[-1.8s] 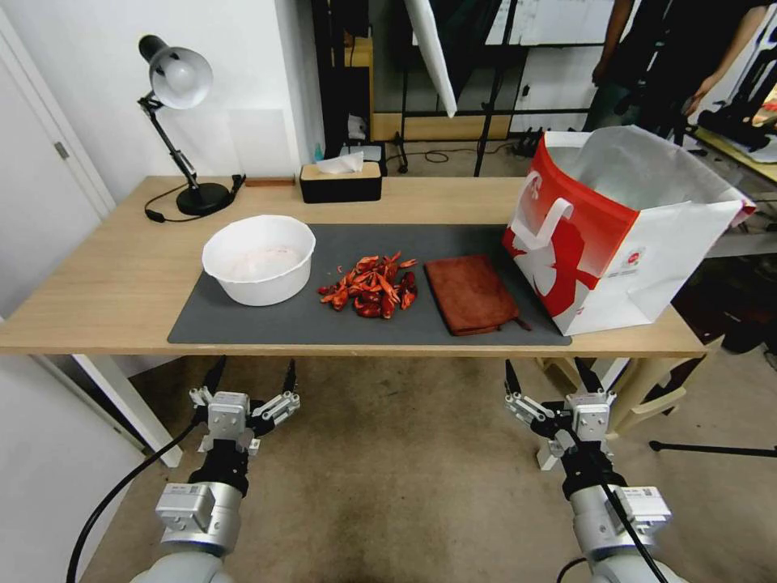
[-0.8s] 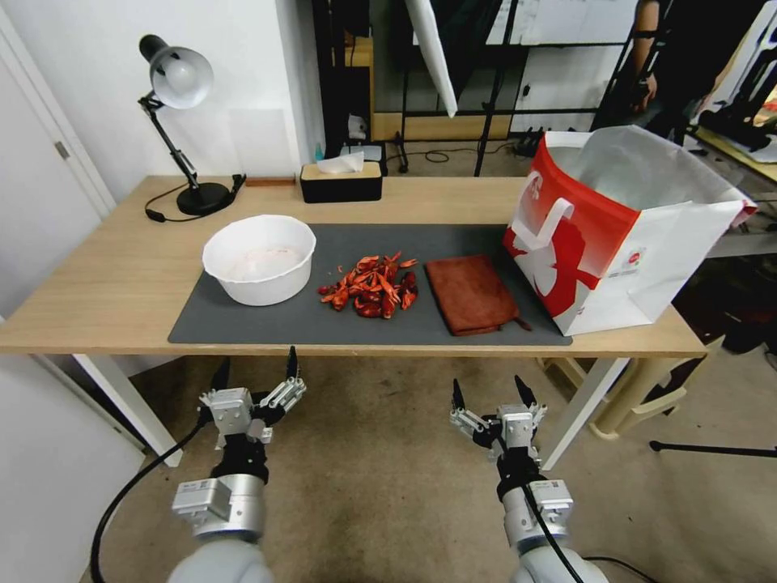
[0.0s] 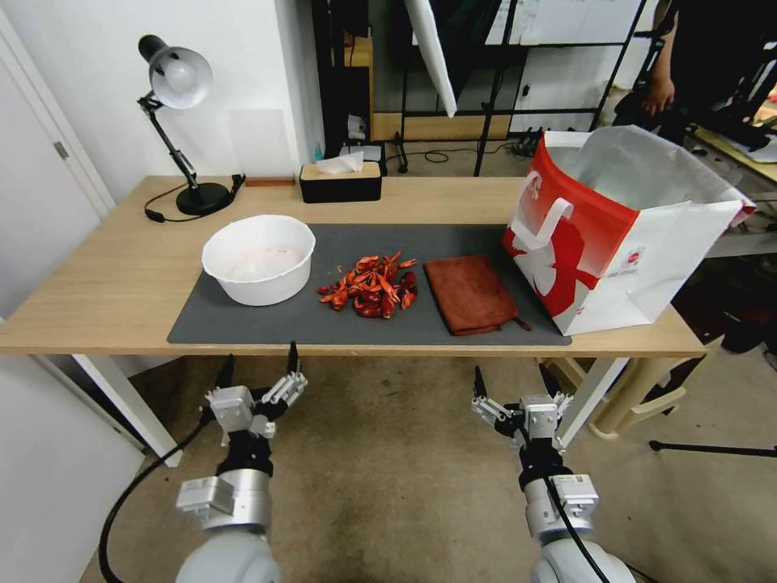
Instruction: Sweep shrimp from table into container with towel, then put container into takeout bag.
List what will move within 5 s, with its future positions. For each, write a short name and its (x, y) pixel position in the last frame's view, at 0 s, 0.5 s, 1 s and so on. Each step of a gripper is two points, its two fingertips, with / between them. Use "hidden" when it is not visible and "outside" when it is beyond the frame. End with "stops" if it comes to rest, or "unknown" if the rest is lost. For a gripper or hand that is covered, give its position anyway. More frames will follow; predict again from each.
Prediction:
white plastic bowl: (260, 260) (260, 260) (260, 260) (260, 260) (260, 260) (260, 259) (259, 258) (255, 253) (265, 265) (299, 341) (336, 429)
robot's left gripper: (233, 358)/(292, 345) (209, 284)/(266, 283) (225, 242)/(274, 263) (246, 242)/(270, 288) (260, 257)/(259, 306) (266, 258)/(256, 303) (259, 279)/(250, 303) (252, 297)/(251, 299) (250, 308)/(250, 308) (276, 389)/(276, 389) (292, 482)/(291, 482)
robot's right gripper: (540, 366)/(478, 368) (542, 362)/(480, 366) (544, 363)/(482, 366) (542, 363)/(479, 368) (544, 367)/(481, 372) (549, 369)/(485, 373) (547, 371)/(483, 376) (547, 371)/(484, 376) (546, 368)/(483, 373) (558, 365)/(492, 370) (572, 357)/(503, 361)

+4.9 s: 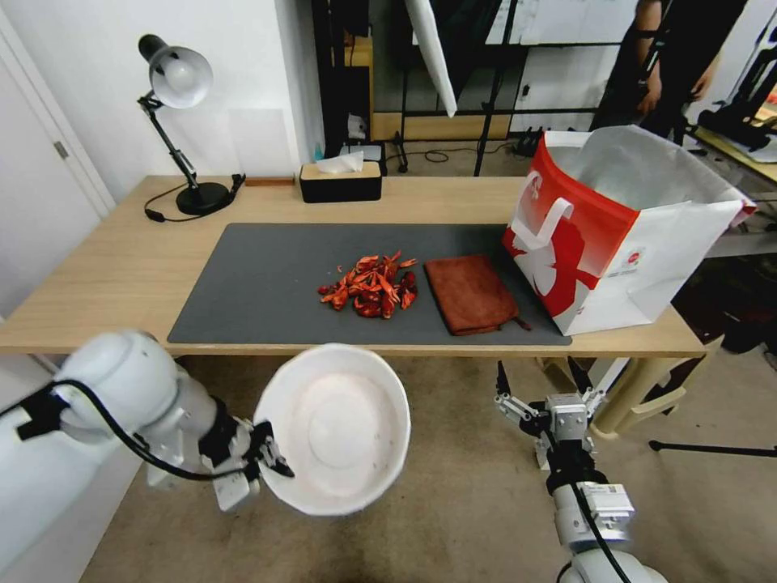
white plastic bowl: (333, 429) (348, 429) (363, 429) (379, 397) (392, 383) (382, 381) stops
robot's left gripper: (290, 476)/(289, 476) (307, 494)/(307, 494) (323, 466)/(323, 466) (326, 432)/(326, 432) (342, 425)/(341, 426) (346, 419)/(346, 419) stops
robot's right gripper: (570, 358)/(502, 363) (581, 351)/(510, 355) (583, 344)/(510, 349) (572, 341)/(503, 346) (572, 337)/(504, 340) (544, 289)/(486, 294) (517, 283)/(467, 286) (505, 288)/(458, 292) (493, 292)/(454, 295) (484, 298)/(470, 299) (483, 295)/(480, 295)

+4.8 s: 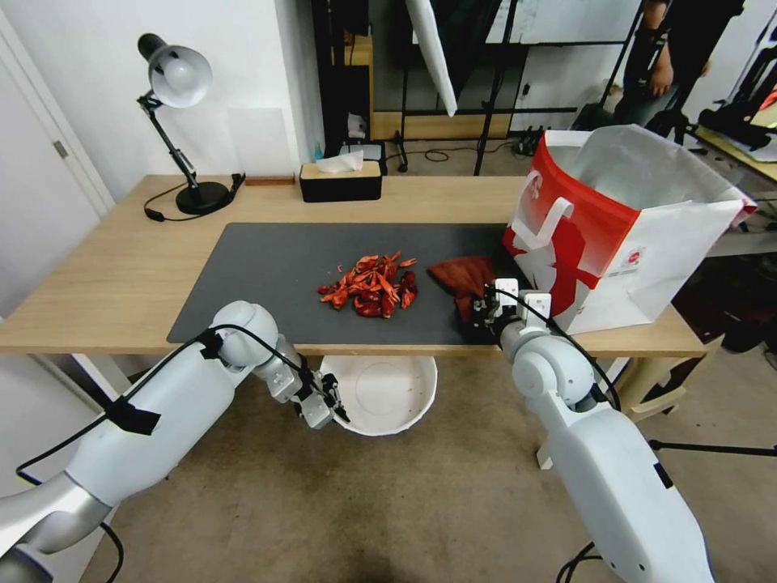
pile of red shrimp: (369, 285) (369, 285) (369, 285) (369, 285) (369, 285) (368, 286) (365, 293) (359, 303) (357, 310) (352, 316) (348, 325)
reddish-brown towel: (471, 287) (467, 270) (453, 230) (443, 238) (431, 250) (420, 261) (412, 274) (403, 290) (403, 301) (399, 311) (402, 321)
robot's right gripper: (480, 300)/(477, 300) (485, 256)/(482, 256) (462, 218)/(459, 218) (451, 235)/(449, 235) (439, 252)/(436, 253) (431, 266)/(428, 267) (419, 278)/(416, 279) (412, 296)/(409, 297) (414, 306)/(411, 308) (410, 318)/(407, 320) (413, 331)/(410, 332)

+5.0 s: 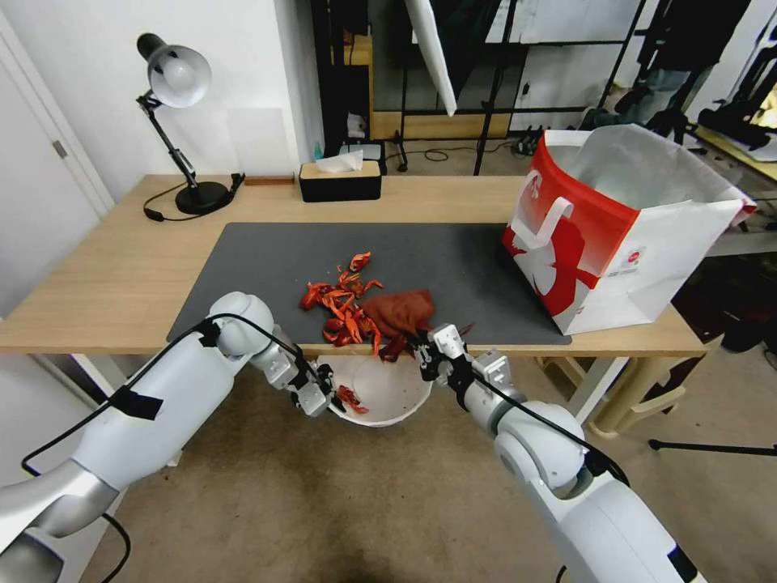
white plastic bowl: (374, 370) (372, 370) (371, 370) (370, 370) (369, 370) (367, 370) (363, 372) (356, 375) (348, 377) (339, 377) (334, 377)
pile of red shrimp: (348, 325) (348, 330) (347, 334) (346, 341) (345, 343) (345, 344) (344, 344) (342, 346) (340, 346) stops
reddish-brown towel: (402, 321) (406, 332) (410, 344) (412, 351) (412, 354) (410, 363) (419, 341) (436, 297) (444, 251) (418, 236) (390, 244)
robot's left gripper: (341, 410)/(341, 410) (339, 409)/(338, 410) (338, 409)/(337, 410) (339, 410)/(339, 410) (337, 410)/(337, 410) (335, 410)/(335, 410) (334, 410)/(334, 410) (328, 413)/(328, 413) (317, 418)/(317, 418) (307, 419)/(307, 420) (305, 421)/(305, 421)
robot's right gripper: (413, 331)/(410, 332) (419, 343)/(416, 344) (419, 356)/(416, 358) (426, 366)/(423, 368) (429, 365)/(426, 367) (426, 375)/(423, 377) (431, 383)/(429, 386) (442, 336)/(439, 339) (458, 236)/(455, 237) (420, 222)/(417, 222) (392, 249)/(389, 250)

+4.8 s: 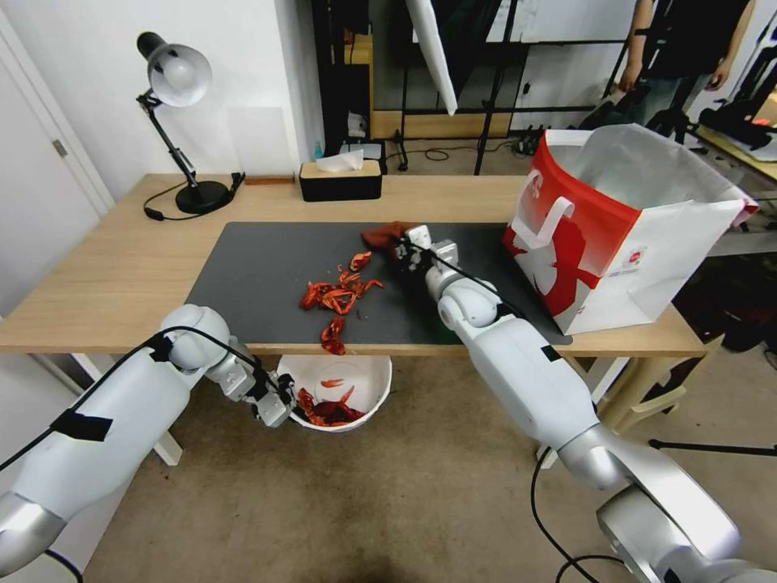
pile of red shrimp: (335, 346) (334, 348) (333, 349) (330, 351) (328, 357) (326, 362) (324, 366) (323, 373) (322, 376) (322, 380) (319, 382)
reddish-brown towel: (395, 240) (383, 250) (372, 259) (364, 272) (357, 283) (354, 293) (352, 305) (353, 322) (351, 336) (349, 350) (361, 301)
robot's left gripper: (305, 419)/(305, 420) (304, 419)/(304, 419) (304, 419)/(304, 419) (303, 415)/(303, 415) (301, 413)/(301, 414) (300, 410)/(299, 411) (298, 407)/(298, 407) (298, 405)/(298, 405) (298, 406)/(298, 407) (297, 408)/(297, 408) (294, 412)/(294, 412)
robot's right gripper: (396, 238)/(393, 238) (386, 262)/(384, 264) (378, 273)/(375, 274) (374, 284)/(372, 285) (367, 296)/(365, 298) (366, 304)/(364, 306) (368, 314)/(366, 316) (369, 330)/(367, 332) (367, 354)/(366, 357) (364, 362)/(363, 365) (373, 309)/(371, 312)

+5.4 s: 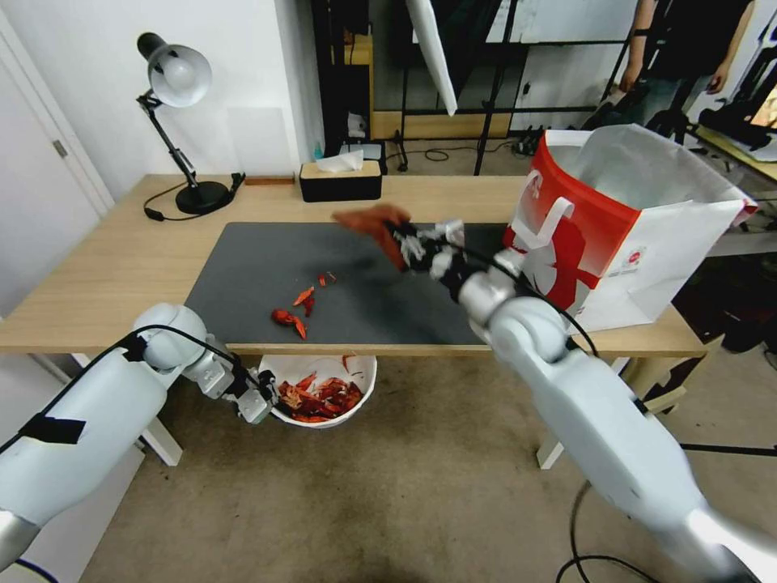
white plastic bowl: (317, 373) (306, 370) (301, 369) (298, 369) (295, 369) (294, 369) (292, 369) (292, 370) (293, 372) (294, 377) (293, 379)
pile of red shrimp: (314, 384) (306, 383) (301, 382) (296, 383) (292, 385) (291, 387) (290, 389) (290, 389) (294, 390) (297, 396) (296, 398)
reddish-brown towel: (378, 228) (363, 243) (333, 265) (308, 282) (291, 304) (287, 326) (287, 328) (295, 299) (386, 237) (475, 271) (464, 293)
robot's left gripper: (286, 415)/(286, 415) (277, 411)/(277, 412) (272, 410)/(271, 410) (266, 409)/(266, 409) (261, 407)/(261, 407) (258, 405)/(258, 405) (257, 406)/(257, 407) (256, 408)/(256, 408) (262, 412)/(262, 412) (265, 421)/(265, 421) (264, 423)/(263, 423)
robot's right gripper: (396, 217)/(393, 218) (374, 232)/(371, 233) (342, 266)/(340, 267) (318, 295)/(316, 297) (304, 312)/(303, 315) (304, 332)/(303, 335) (304, 352)/(303, 355) (307, 313)/(305, 315) (402, 234)/(399, 235) (478, 269)/(474, 269) (485, 281)/(455, 284)

